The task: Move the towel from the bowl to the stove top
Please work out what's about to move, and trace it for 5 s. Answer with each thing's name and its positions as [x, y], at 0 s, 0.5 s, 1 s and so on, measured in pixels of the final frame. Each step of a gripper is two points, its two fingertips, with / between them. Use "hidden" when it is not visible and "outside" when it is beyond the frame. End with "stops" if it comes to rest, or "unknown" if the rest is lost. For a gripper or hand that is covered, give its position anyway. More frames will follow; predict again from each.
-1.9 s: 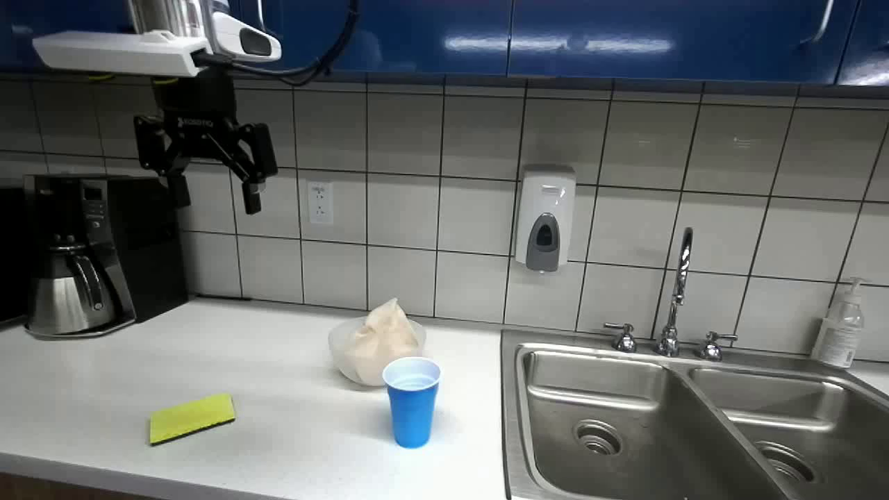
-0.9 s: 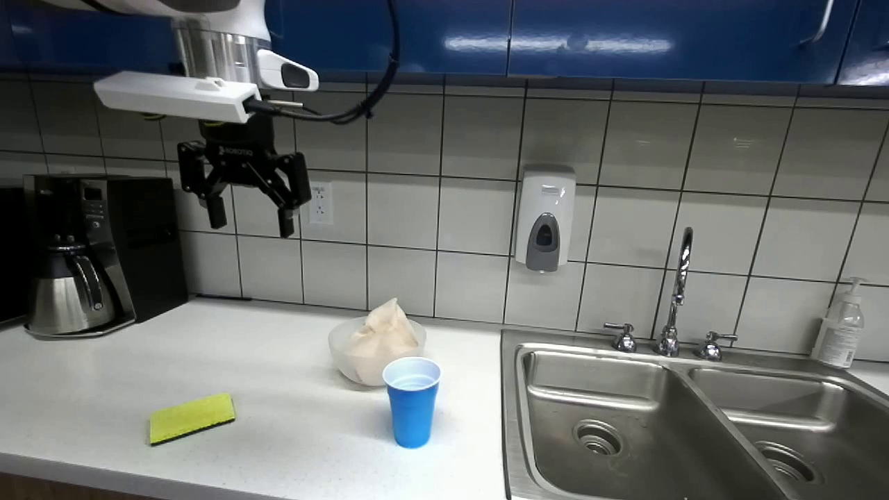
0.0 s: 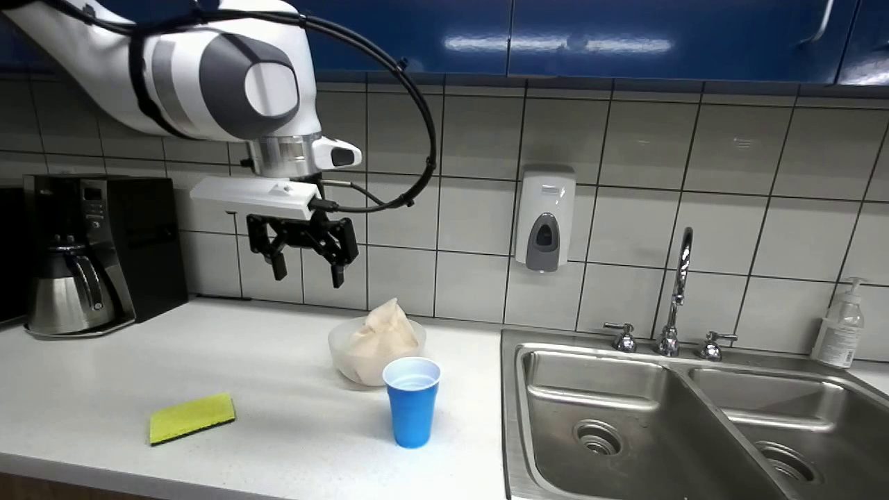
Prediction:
gripper: [335, 284]/[282, 278] [373, 311]/[325, 307] [393, 323]/[350, 318] [409, 329]/[371, 322] [413, 336]/[379, 326] [408, 343]/[380, 331] [409, 357]/[383, 343] [410, 360]/[386, 345] [405, 362]/[381, 347] [400, 366]/[382, 355] [393, 365]/[390, 363]

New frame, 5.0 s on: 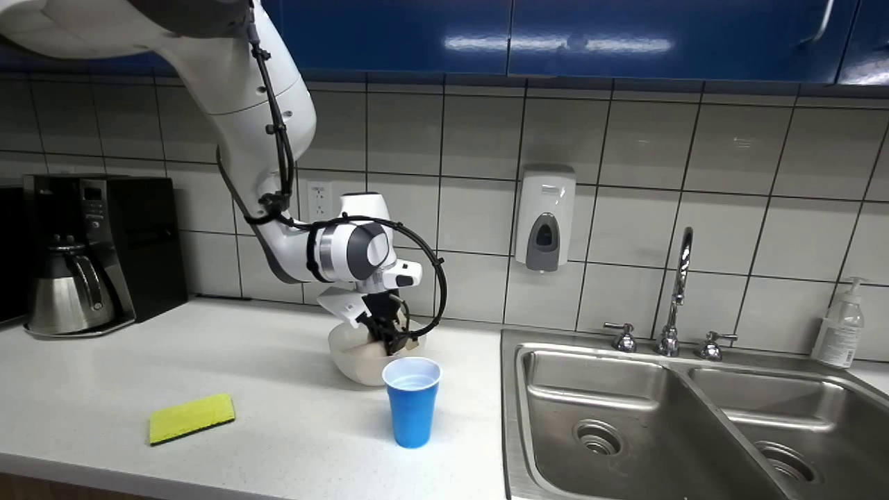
beige towel: [379, 353] [379, 349] [375, 337] [361, 320] [331, 301] [304, 286] [283, 285] [271, 291] [261, 305] [249, 321] [256, 339]
gripper: [393, 365]/[390, 363] [393, 353]/[392, 352] [387, 322]/[385, 322] [370, 295]/[368, 294] [340, 263]/[338, 263] [316, 242]/[314, 241] [300, 234]/[298, 233] [287, 238]/[285, 237] [276, 254]/[274, 253] [266, 273]/[264, 272] [281, 304]/[279, 303]

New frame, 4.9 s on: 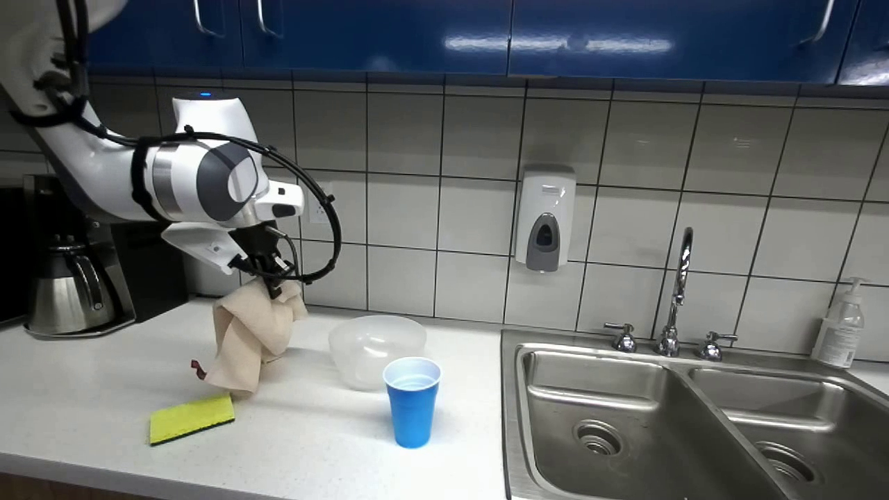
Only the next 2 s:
beige towel: [253, 335] [265, 349] [273, 363] [276, 374] [279, 385]
gripper: [275, 295]/[273, 294] [294, 320]/[292, 320] [300, 333]/[295, 332] [309, 330]/[287, 320] [295, 311]/[267, 292]

